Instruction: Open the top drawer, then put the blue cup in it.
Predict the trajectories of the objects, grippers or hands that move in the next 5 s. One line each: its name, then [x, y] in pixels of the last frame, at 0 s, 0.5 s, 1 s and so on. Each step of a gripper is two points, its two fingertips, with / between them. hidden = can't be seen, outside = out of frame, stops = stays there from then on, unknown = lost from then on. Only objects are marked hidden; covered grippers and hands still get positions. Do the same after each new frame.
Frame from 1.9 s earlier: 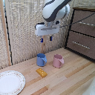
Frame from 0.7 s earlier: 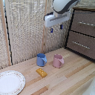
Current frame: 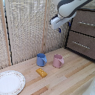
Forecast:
gripper: [68, 26]/[60, 31] [72, 24]/[65, 31] [75, 22]/[68, 30] [81, 21]/[74, 29] [85, 21]/[80, 30] [88, 21]/[84, 30] [93, 19]/[89, 28] [91, 21]/[87, 29] [90, 23]/[88, 27] [88, 24]/[88, 25] [87, 24]/[87, 26]

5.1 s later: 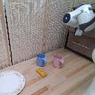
brown fabric drawer: [85, 24] [84, 24] [83, 26] [82, 26] [81, 27] [80, 27] stops
gripper: [87, 24]/[87, 25] [87, 24]/[86, 26] [82, 26]/[81, 28] [81, 27]/[81, 28] [78, 28]/[78, 30] [76, 28]/[76, 30] [75, 23]/[73, 29] [71, 24]/[67, 33] [68, 29]/[62, 36] [63, 33]/[56, 39] [57, 39]/[50, 42]

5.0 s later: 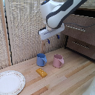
blue cup: [41, 60] [41, 60] [41, 60] [41, 60] [41, 60] [40, 59] [41, 55] [44, 48] [47, 41] [50, 34] [54, 28]
gripper: [57, 39]/[50, 42] [53, 46]/[45, 49] [50, 52]/[43, 54] [48, 56]/[41, 59] [48, 57]/[41, 59] [45, 57]/[43, 58] [44, 57]/[44, 57] [46, 49]/[46, 49] [50, 41]/[50, 41] [55, 32]/[54, 32] [59, 26]/[58, 26]

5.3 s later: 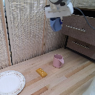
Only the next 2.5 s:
blue cup: [56, 24] [60, 14] [64, 5] [69, 1] [75, 2] [81, 2]
gripper: [60, 24]/[60, 24] [65, 14]/[65, 14] [69, 2]/[68, 2] outside outside outside

